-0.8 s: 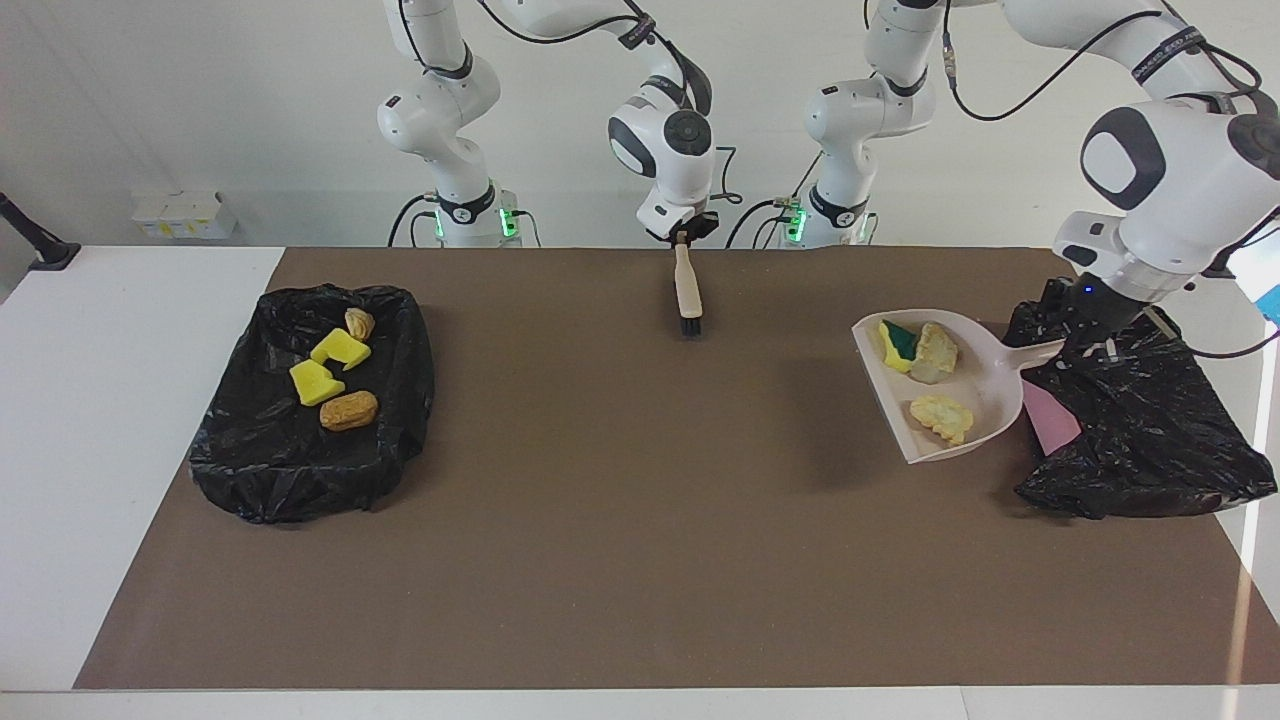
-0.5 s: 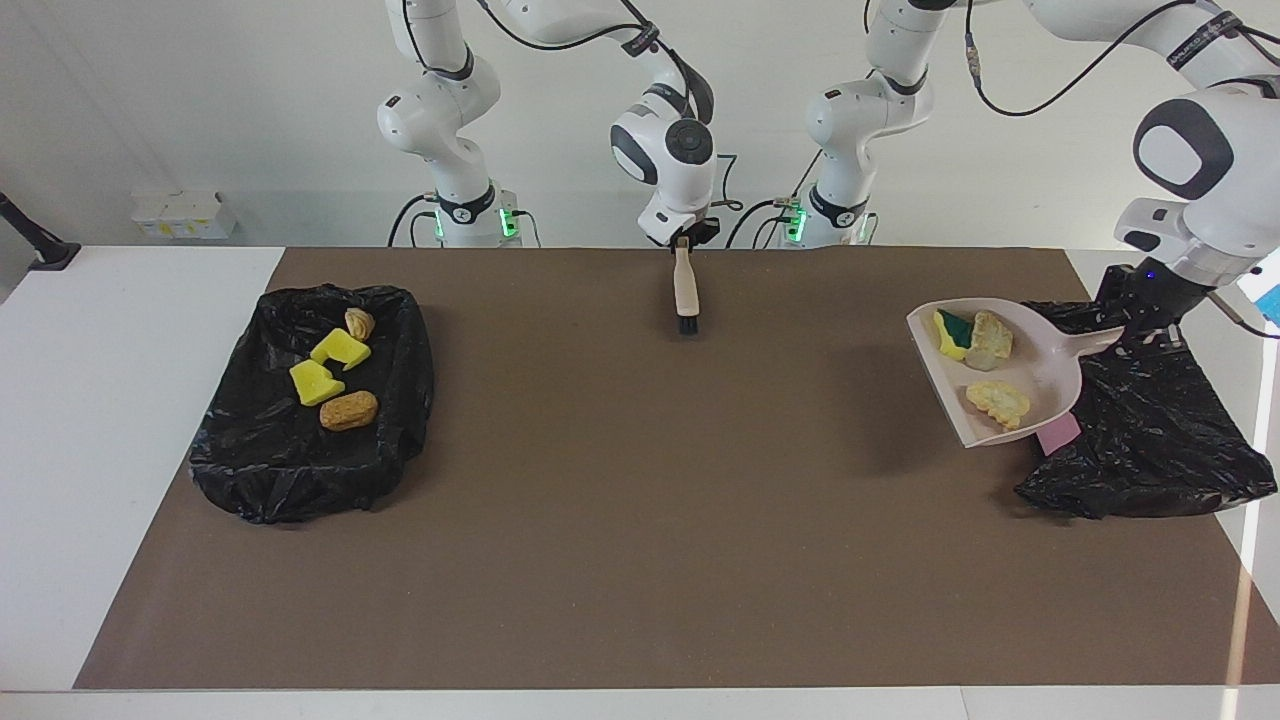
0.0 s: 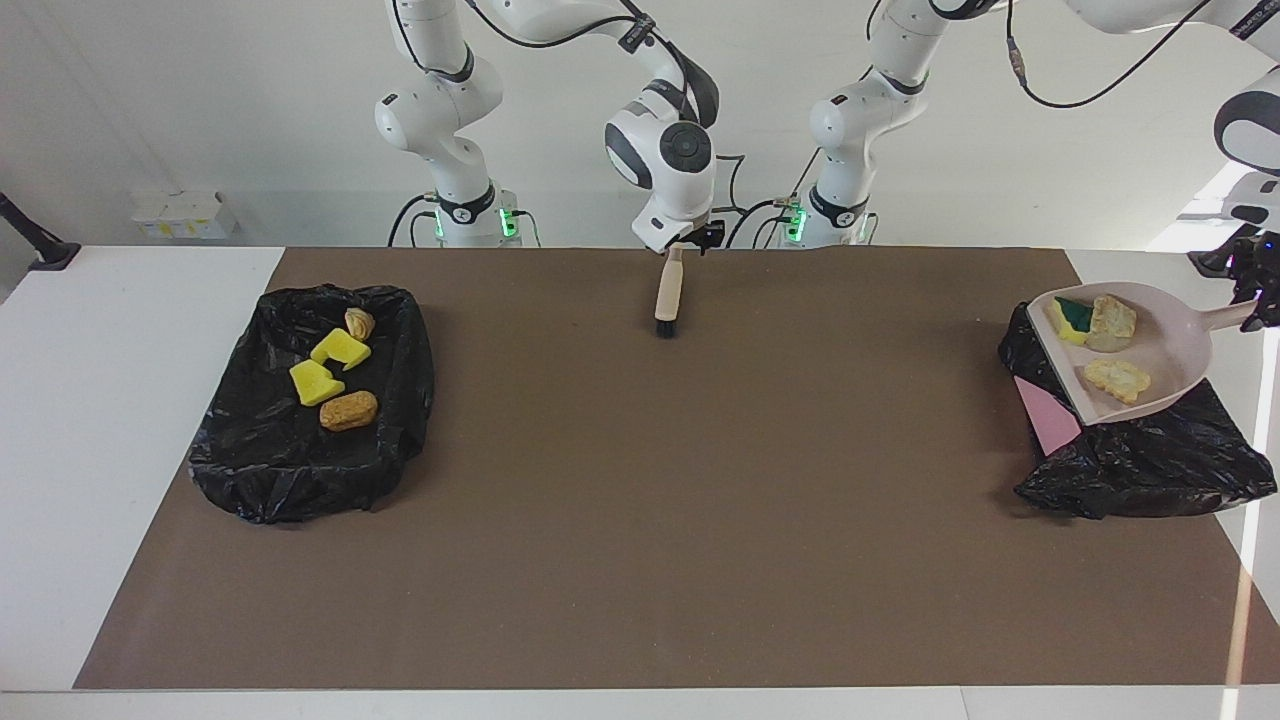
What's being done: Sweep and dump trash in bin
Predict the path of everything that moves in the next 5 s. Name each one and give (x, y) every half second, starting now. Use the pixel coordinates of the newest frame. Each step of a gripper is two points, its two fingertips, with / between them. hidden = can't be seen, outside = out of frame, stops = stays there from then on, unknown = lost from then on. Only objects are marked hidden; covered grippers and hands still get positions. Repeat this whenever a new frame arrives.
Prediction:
pale pink dustpan: (1124, 348) (1165, 362) (1205, 346) (1222, 332) (1222, 322) (1216, 310) (1133, 341) (1010, 373) (904, 396) (816, 419) (734, 453)
green and yellow sponge: (1070, 320) (1079, 341) (1063, 351) (1060, 352) (1060, 352) (1060, 352) hidden (1060, 352) stops
pale bread chunk: (1110, 322) (1113, 339) (1104, 359) (1102, 362) (1102, 362) (1102, 362) hidden (1102, 362) stops
oblong golden pastry piece: (1116, 378) (1137, 402) (1102, 424) stops
robot's left gripper: (1235, 310)/(1247, 326) outside outside outside outside outside (1224, 239)/(1247, 251) (1067, 287)/(1088, 298) (927, 306)/(948, 314) (832, 327)/(852, 333) (733, 366)/(753, 370)
robot's right gripper: (666, 253)/(701, 252) (588, 255)/(641, 259) (476, 230)/(539, 239) (380, 231)/(449, 245) (351, 239)/(421, 256) (334, 241)/(400, 259) stops

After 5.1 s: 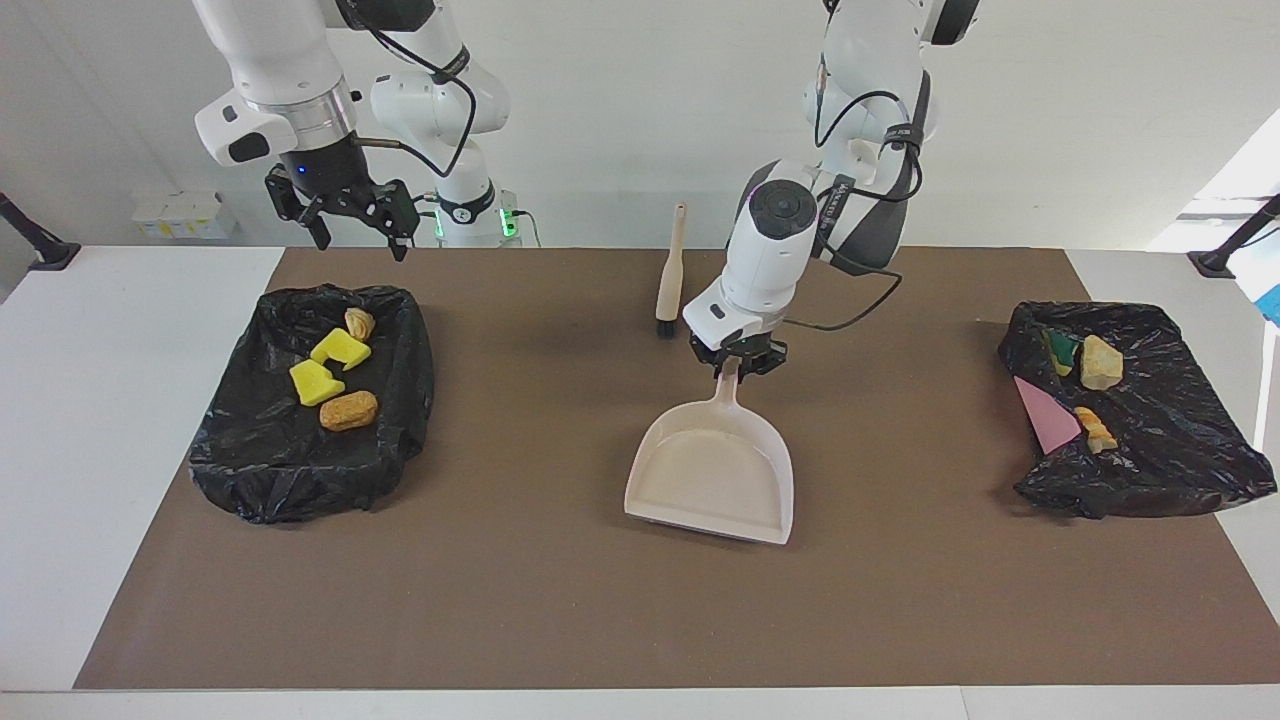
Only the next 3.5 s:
pale pink dustpan: (712, 462) (663, 462) stops
robot's left gripper: (719, 375)/(738, 378) (657, 383)/(677, 386) (701, 392)/(759, 391) (837, 406)/(897, 402) (941, 349)/(1005, 352) (970, 301)/(1038, 303) (966, 285)/(1034, 289) (968, 285)/(1036, 289)

